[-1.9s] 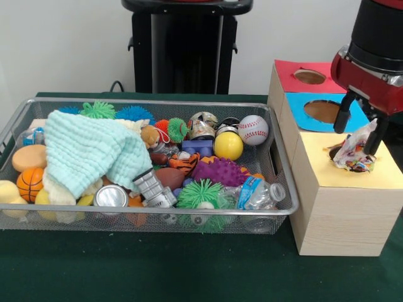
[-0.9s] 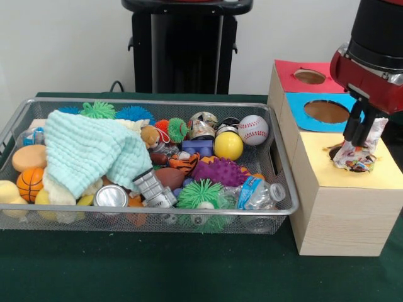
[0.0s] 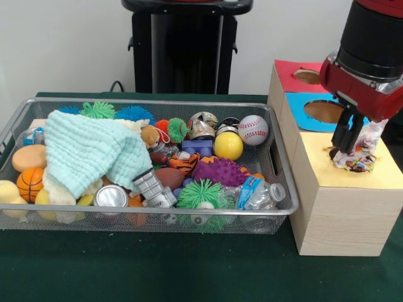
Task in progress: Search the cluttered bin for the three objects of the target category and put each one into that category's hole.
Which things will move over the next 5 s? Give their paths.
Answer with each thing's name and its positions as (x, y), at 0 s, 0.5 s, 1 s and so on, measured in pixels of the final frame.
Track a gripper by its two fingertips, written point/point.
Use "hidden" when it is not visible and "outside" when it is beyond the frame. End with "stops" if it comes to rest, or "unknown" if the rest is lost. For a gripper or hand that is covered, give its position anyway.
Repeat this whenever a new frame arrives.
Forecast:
gripper: (339, 143)/(339, 143) (319, 165)/(319, 165) (309, 174)/(309, 174) (307, 166)/(307, 166) (300, 153)/(300, 153) (304, 147)/(304, 147) (316, 143)/(316, 143) (319, 135)/(319, 135) (323, 130)/(323, 130) (337, 125)/(337, 125) (369, 118)/(369, 118)

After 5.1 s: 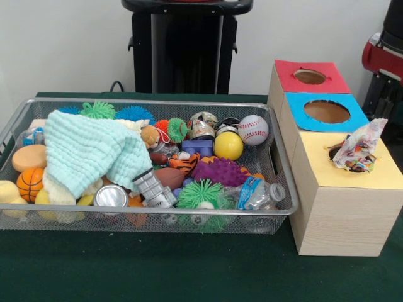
gripper: (373, 117)/(373, 117) (377, 117)/(377, 117) (369, 130)/(369, 130) (362, 140)/(362, 140) (359, 140)/(359, 140) (355, 136)/(355, 136) (348, 126)/(348, 126) (347, 121)/(347, 121) (347, 121)/(347, 121) (342, 130)/(342, 130) (331, 159)/(331, 159)

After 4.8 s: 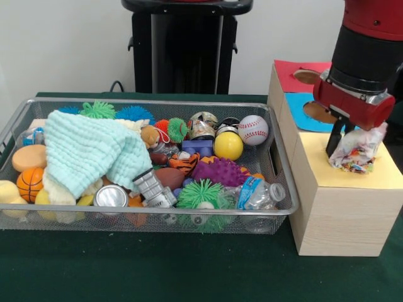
gripper: (327, 153)/(327, 153) (328, 166)/(328, 166) (330, 162)/(330, 162) (329, 147)/(329, 147) (318, 122)/(318, 122) (317, 116)/(317, 116) (318, 132)/(318, 132) (320, 137)/(320, 137) (337, 147)/(337, 147) (364, 171)/(364, 171) (382, 177)/(382, 177)

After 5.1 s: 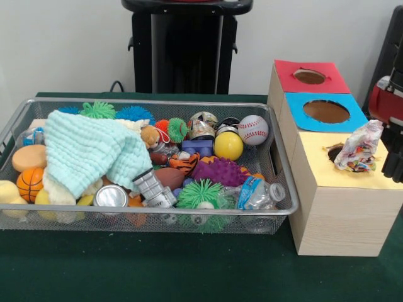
crumpled colorful paper: (359, 148) (360, 148) (360, 148) (352, 144) (348, 144) (343, 144) (340, 150) (338, 156) (337, 159) (337, 157) (341, 158)
gripper: (386, 176)/(386, 176) (391, 174)/(391, 174) (382, 160)/(382, 160) (370, 156)/(370, 156) (362, 158)/(362, 158) (354, 155)/(354, 155) (346, 166)/(346, 166) (325, 182)/(325, 182) (323, 184)/(323, 184) (324, 181)/(324, 181) (333, 149)/(333, 149)

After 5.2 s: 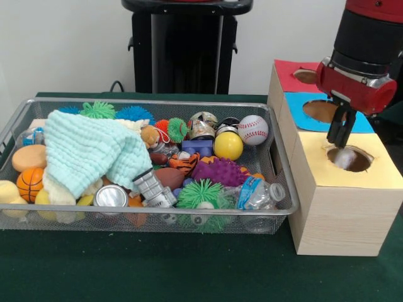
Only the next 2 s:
crumpled colorful paper: (344, 159) (336, 168) stops
gripper: (330, 141)/(330, 141) (321, 125)/(321, 125) (322, 116)/(322, 116) (311, 105)/(311, 105) (269, 121)/(269, 121)

